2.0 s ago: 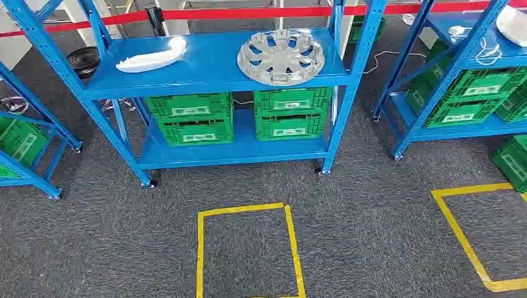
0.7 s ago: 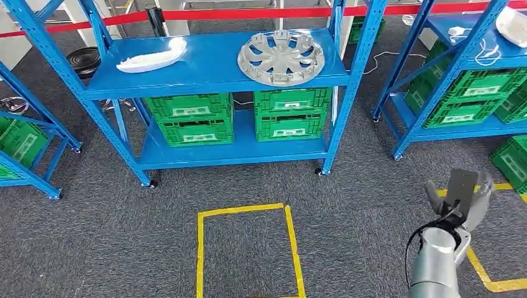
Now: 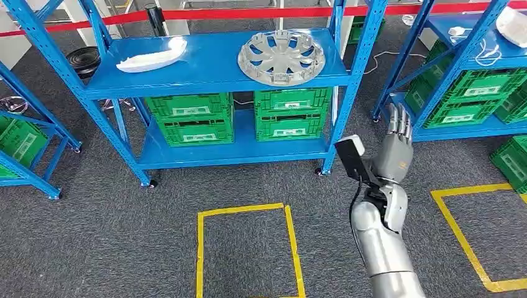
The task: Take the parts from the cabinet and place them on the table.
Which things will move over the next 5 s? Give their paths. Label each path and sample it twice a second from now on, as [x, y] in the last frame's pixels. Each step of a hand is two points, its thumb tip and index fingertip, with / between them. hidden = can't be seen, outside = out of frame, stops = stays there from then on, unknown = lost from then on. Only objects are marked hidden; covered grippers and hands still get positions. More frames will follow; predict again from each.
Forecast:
gray plastic hubcap: [281, 58] [281, 58] [281, 58] [282, 59] [277, 63] [272, 68] [272, 76] [273, 83] [278, 89] [278, 101] [282, 112]
right robot hand: [359, 148]/[392, 105] [310, 137]/[337, 94] [283, 140]/[311, 96] [278, 143]/[309, 97] [278, 143]/[309, 99] [280, 144]/[312, 99] [288, 141]/[321, 98] [300, 138]/[335, 95] [321, 134]/[362, 91] [328, 135]/[371, 94] [325, 134]/[367, 92]

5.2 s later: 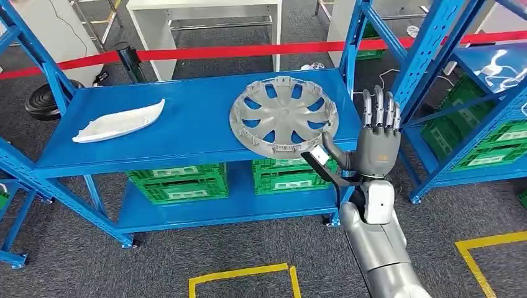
gray plastic hubcap: [284, 117] [300, 132] [299, 140] [298, 148] [295, 152] [289, 150] [284, 144] [281, 131] [277, 118] [276, 112] [277, 112]
right robot hand: [324, 133]/[366, 91] [323, 135]/[364, 92] [309, 134]/[345, 93] [294, 134]/[327, 93] [284, 134]/[314, 94] [281, 134]/[309, 95] [280, 137]/[305, 99] [280, 143]/[301, 105] [281, 149]/[297, 111] [288, 153]/[301, 116] [299, 155]/[314, 116]

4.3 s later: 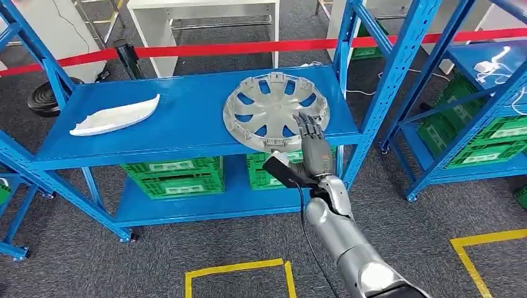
gray plastic hubcap: [276, 113] [277, 112] [278, 111] [278, 111] [276, 111] [261, 107] [269, 107] [269, 107] [270, 107] [273, 108] [276, 111]
right robot hand: [282, 152]/[296, 115] [294, 154]/[308, 116] [305, 156]/[320, 117] [306, 156]/[321, 117] [305, 156]/[318, 118] [305, 155]/[320, 118] [307, 155]/[323, 118] [310, 154]/[326, 117] [311, 154]/[327, 117] stops

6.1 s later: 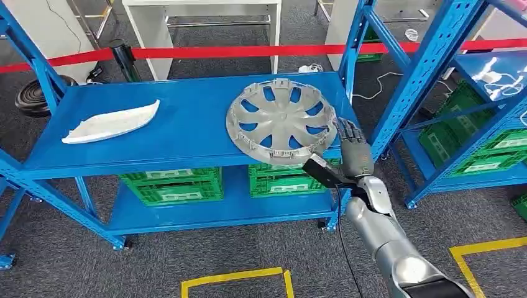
gray plastic hubcap: [282, 122] [283, 129] [292, 135] stops
right robot hand: [318, 157]/[335, 121] [317, 157]/[334, 120] [310, 151]/[325, 116] [282, 140]/[294, 100] [260, 142]/[265, 101] [254, 155]/[258, 118] [258, 173]/[263, 142] [271, 175]/[278, 145] [275, 175]/[280, 144] [276, 175]/[282, 144] [279, 172]/[279, 154]

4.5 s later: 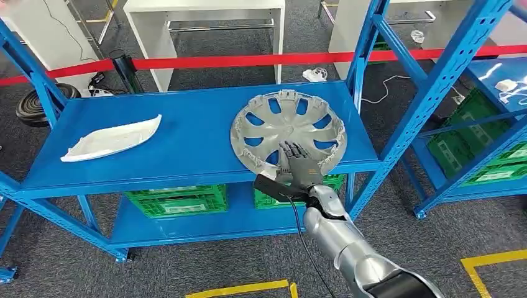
gray plastic hubcap: [288, 136] [289, 134] [290, 133] [291, 132] [293, 130] [296, 126] [300, 123] [294, 110] [286, 109] [279, 110] [277, 113]
right robot hand: [276, 175]/[282, 144] [279, 172]/[279, 154] [280, 170]/[278, 154] [280, 167]/[278, 151] [280, 164]/[279, 147] [283, 157]/[282, 140] [285, 150]/[284, 132] [279, 142]/[272, 122] [279, 147]/[270, 128] [275, 151]/[265, 133] [276, 155]/[265, 137]

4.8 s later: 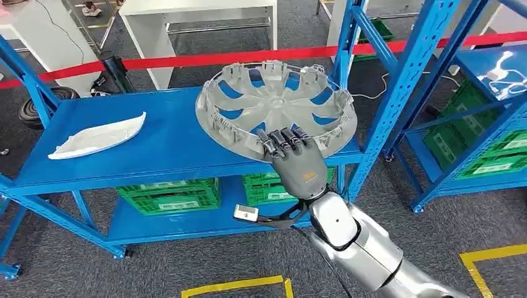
gray plastic hubcap: [277, 113] [278, 114] [283, 112] [288, 110] [293, 119] [293, 120] [289, 117] [284, 113] [278, 109] stops
right robot hand: [274, 154]/[264, 136] [278, 156]/[267, 138] [282, 154]/[271, 136] [286, 152]/[276, 134] [290, 159]/[281, 139] [291, 159]/[282, 140] [288, 156]/[279, 137] [283, 152]/[274, 134] [278, 149]/[268, 131] [277, 145]/[267, 127] [276, 145]/[266, 127]

